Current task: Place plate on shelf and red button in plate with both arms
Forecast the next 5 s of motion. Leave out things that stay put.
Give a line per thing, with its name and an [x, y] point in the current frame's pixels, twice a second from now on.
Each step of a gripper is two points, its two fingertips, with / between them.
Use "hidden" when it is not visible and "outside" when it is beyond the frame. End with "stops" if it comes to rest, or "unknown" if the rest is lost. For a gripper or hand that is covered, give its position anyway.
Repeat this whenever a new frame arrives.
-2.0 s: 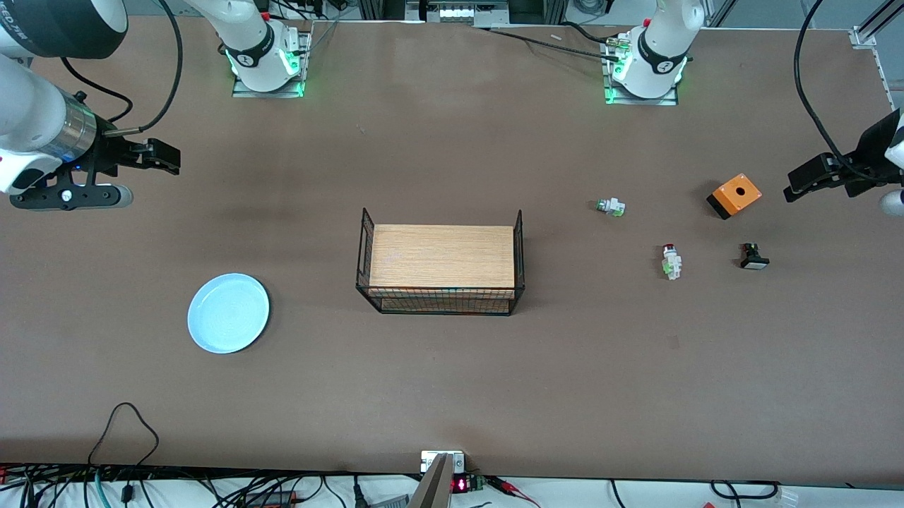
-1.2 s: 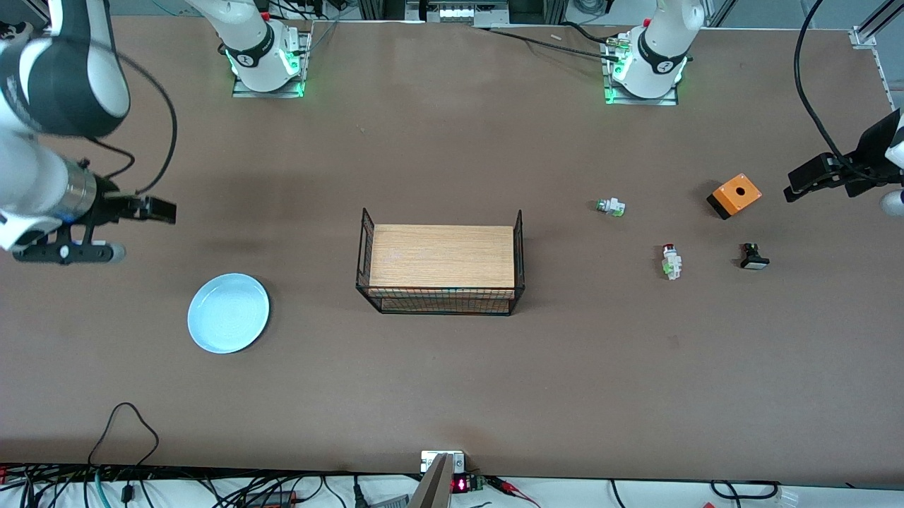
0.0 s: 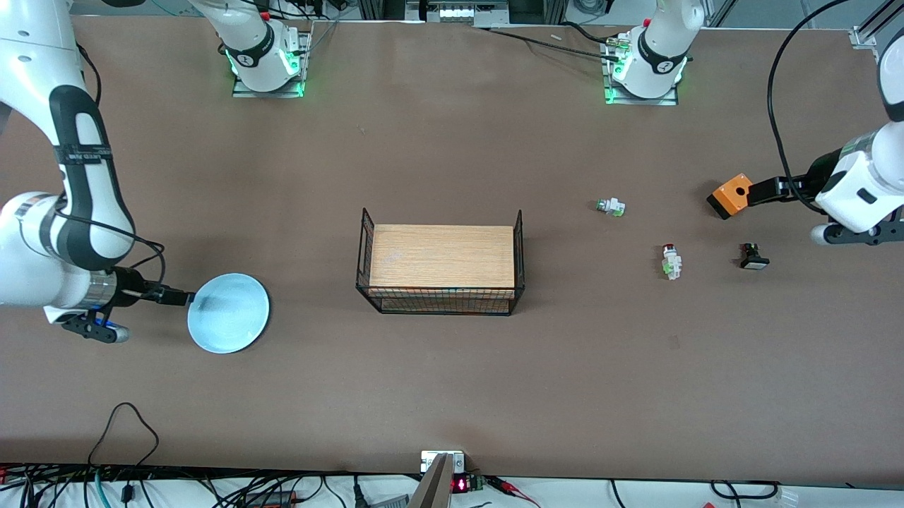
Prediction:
light blue plate: [229, 313] [229, 313] [229, 313] [234, 313] [234, 295] [210, 254] [279, 225] [358, 198] [394, 228] [427, 246] [433, 238]
red push button with white body: [671, 261] [671, 261] [671, 261] [671, 261] [671, 261] [671, 261] [683, 257] [704, 247] [751, 243] [775, 234] [773, 235]
robot's left gripper: [749, 201]/[801, 198] [727, 204]/[776, 203] [693, 234]/[737, 233] [665, 251]/[703, 251] [652, 261]/[687, 261] [654, 265]/[678, 265] [660, 264]/[673, 265] [692, 252]/[708, 252] [741, 247]/[759, 247] [762, 238]/[782, 239] [759, 239]/[778, 239]
robot's right gripper: [157, 286]/[189, 296] [174, 306]/[206, 313] [184, 312]/[209, 316] [199, 306]/[201, 306] [195, 287]/[196, 287] [166, 248]/[167, 248] [212, 208]/[214, 208] [307, 181]/[308, 182] [352, 218]/[353, 219] [384, 233]/[386, 233] [380, 216]/[381, 216]

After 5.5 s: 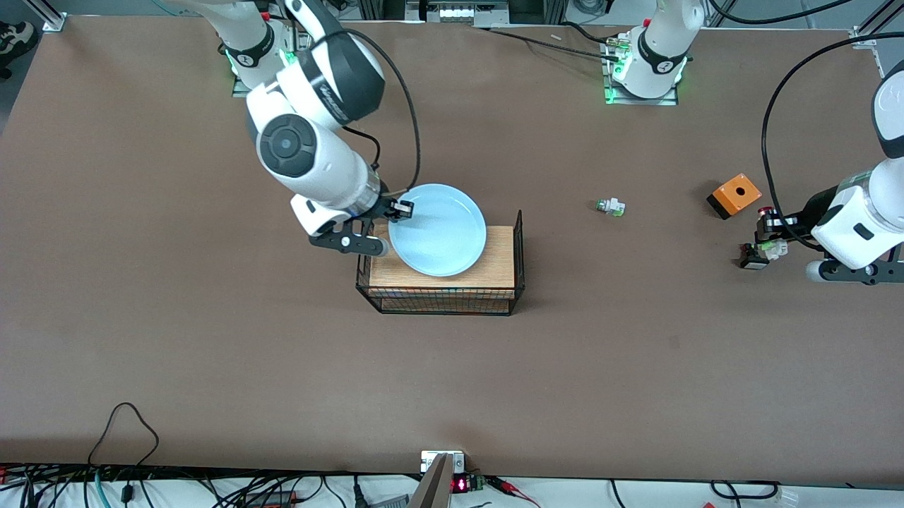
light blue plate: [438, 230] [443, 246] [452, 250] stops
red push button with white body: [771, 236] [770, 234] [770, 233] [765, 232] [743, 226] [648, 202] hidden hidden hidden hidden hidden
robot's left gripper: [757, 239]/[776, 239] [756, 238]/[775, 238] [756, 236]/[774, 236] [755, 236]/[774, 236] [728, 227]/[747, 229] [624, 199]/[640, 205] [530, 193]/[547, 196] [478, 214]/[495, 217] [456, 233]/[471, 237] [455, 246]/[469, 249] [440, 251]/[470, 258]
robot's right gripper: [391, 217]/[393, 217] [399, 234]/[400, 234] [408, 242]/[411, 243] [397, 250]/[421, 254] [395, 248]/[435, 257] [305, 228]/[350, 235] [178, 224]/[228, 228] [134, 216]/[184, 220] [123, 210]/[176, 216] [112, 207]/[164, 214] [115, 177]/[168, 183]

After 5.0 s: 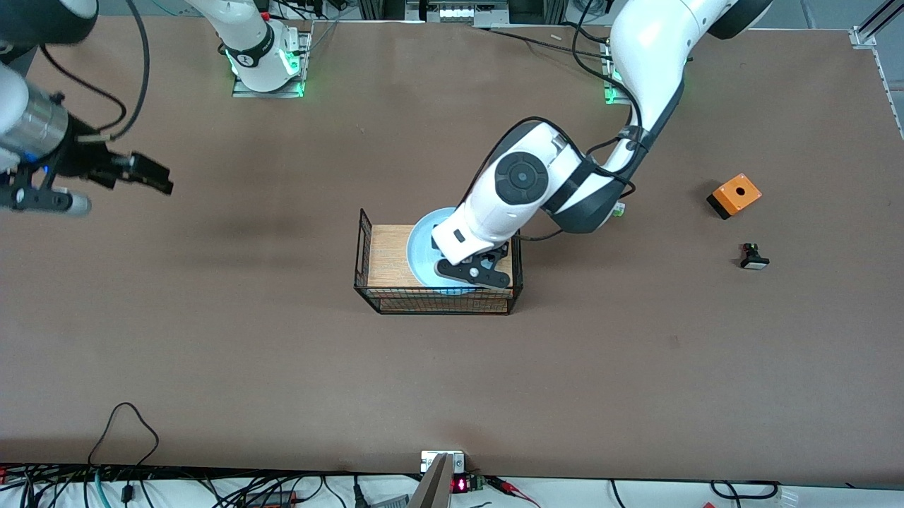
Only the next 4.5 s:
robot's left gripper: [443, 252]/[470, 258] [435, 245]/[479, 256] [501, 227]/[553, 235] [662, 250]/[714, 240] [749, 241]/[799, 230] [740, 248]/[793, 248] [739, 233]/[793, 231] [748, 237]/[803, 236] [774, 231]/[830, 229] [778, 220]/[836, 218]
robot's right gripper: [115, 183]/[168, 189] [122, 159]/[174, 165] [124, 159]/[176, 165] [122, 160]/[174, 165] [122, 161]/[174, 167] [119, 164]/[172, 170] [116, 171]/[169, 177] [117, 171]/[170, 176] [113, 170]/[167, 176] [104, 170]/[157, 177]

